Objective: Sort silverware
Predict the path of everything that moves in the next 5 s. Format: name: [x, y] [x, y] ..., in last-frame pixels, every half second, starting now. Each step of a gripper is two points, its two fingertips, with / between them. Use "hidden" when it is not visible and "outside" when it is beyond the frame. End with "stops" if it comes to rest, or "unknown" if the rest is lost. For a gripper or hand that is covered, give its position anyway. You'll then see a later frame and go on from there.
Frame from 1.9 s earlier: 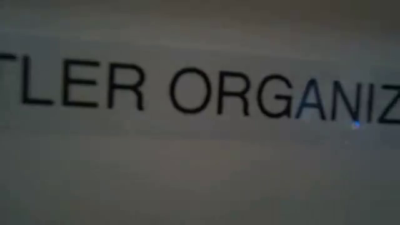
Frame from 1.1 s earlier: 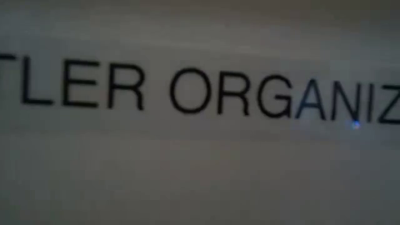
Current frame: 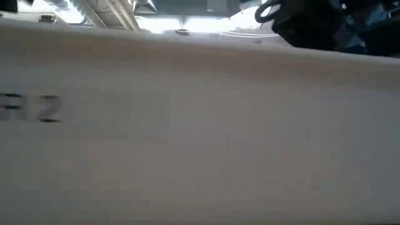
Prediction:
left gripper: outside [94, 53]/[81, 41] [122, 50]/[109, 34] [131, 44]/[145, 15] [136, 44]/[143, 10] [147, 49]/[151, 21] [161, 55]/[163, 33] [174, 58]/[172, 38] [184, 58]/[183, 38] [192, 55]/[195, 32] [200, 51]/[207, 25]
right gripper: [319, 97]/[344, 100] [294, 94]/[319, 97] [288, 88]/[312, 91] [288, 88]/[312, 91] [279, 99]/[297, 102] [277, 105]/[285, 107] [264, 92]/[268, 94] [242, 68]/[244, 70] [227, 51]/[229, 54] [224, 46]/[226, 49] [221, 41]/[223, 44]

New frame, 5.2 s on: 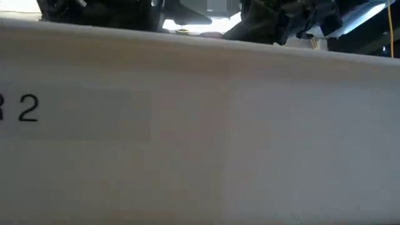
left gripper: [203, 50]/[212, 22] [206, 49]/[213, 26] [211, 42]/[215, 25] [218, 38]/[221, 32] [220, 40]/[221, 37] [208, 44]/[209, 41] [193, 48]/[194, 46] [178, 53]/[178, 50] [160, 68]/[162, 66] [161, 74]/[164, 73] [164, 78]/[168, 78]
right gripper: [220, 39]/[222, 42] [219, 37]/[221, 40] [220, 36]/[221, 39] [220, 35]/[221, 39] [218, 28]/[227, 40] [230, 38]/[242, 51] [245, 54]/[258, 65] [259, 69]/[275, 78] [286, 84]/[305, 90] [305, 89]/[325, 94] [319, 94]/[341, 97]

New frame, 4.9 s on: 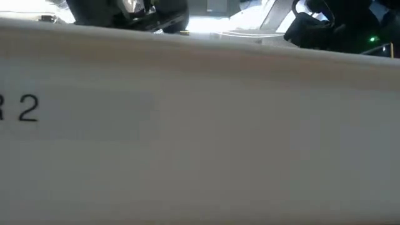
left gripper: [162, 78]/[166, 78] [172, 78]/[175, 78] [172, 78]/[178, 78] [159, 78]/[178, 76] [171, 71]/[186, 57] [193, 64]/[205, 47] [204, 65]/[217, 44] [185, 76]/[200, 62] [156, 91]/[177, 83] [152, 94]/[174, 88] [156, 94]/[177, 88]
right gripper: [319, 94]/[341, 97] [319, 94]/[341, 97] [319, 94]/[341, 97] [319, 94]/[341, 97] [324, 96]/[346, 99] [323, 94]/[344, 98] [309, 93]/[331, 96] [286, 101]/[308, 105] [269, 111]/[291, 114] [263, 112]/[285, 116] [260, 112]/[282, 116]

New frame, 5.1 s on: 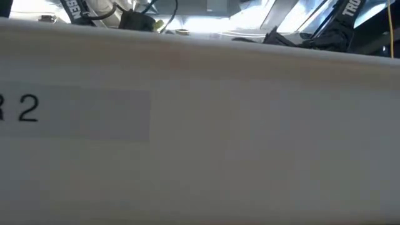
left gripper: [156, 94]/[178, 88] [167, 99]/[187, 93] [177, 104]/[196, 98] [184, 109]/[200, 104] [188, 112]/[200, 109] [190, 112]/[197, 110] [192, 112]/[196, 111] [196, 106]/[200, 105] [203, 95]/[206, 94] [210, 82]/[213, 81] [216, 72]/[219, 71]
right gripper: [259, 112]/[281, 116] [257, 112]/[277, 116] [254, 112]/[273, 116] [254, 112]/[268, 115] [256, 112]/[262, 114] [258, 103]/[261, 104] [265, 99]/[269, 100] [277, 102]/[281, 103] [293, 103]/[297, 104] [316, 103]/[320, 104] [334, 102]/[338, 103]

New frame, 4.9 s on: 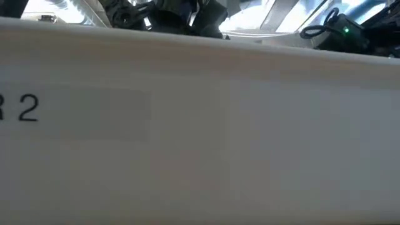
white cutlery organizer: [194, 130] [194, 130] [194, 130] [194, 130] [194, 130] [194, 130] [194, 130] [194, 130] [194, 130] [200, 112] [200, 112]
left gripper: [216, 72]/[219, 71] [216, 72]/[219, 71] [216, 72]/[219, 71] [203, 72]/[217, 67] [172, 74]/[191, 70] [150, 81]/[169, 78] [150, 81]/[169, 78] [150, 81]/[169, 78] [150, 81]/[169, 78] outside outside
right gripper: [334, 103]/[338, 104] [333, 97]/[337, 98] [331, 91]/[335, 92] [323, 88]/[339, 91] [318, 89]/[336, 92] [283, 95]/[301, 98] [261, 102]/[280, 105] [256, 110]/[274, 113] [250, 119]/[269, 122] outside outside

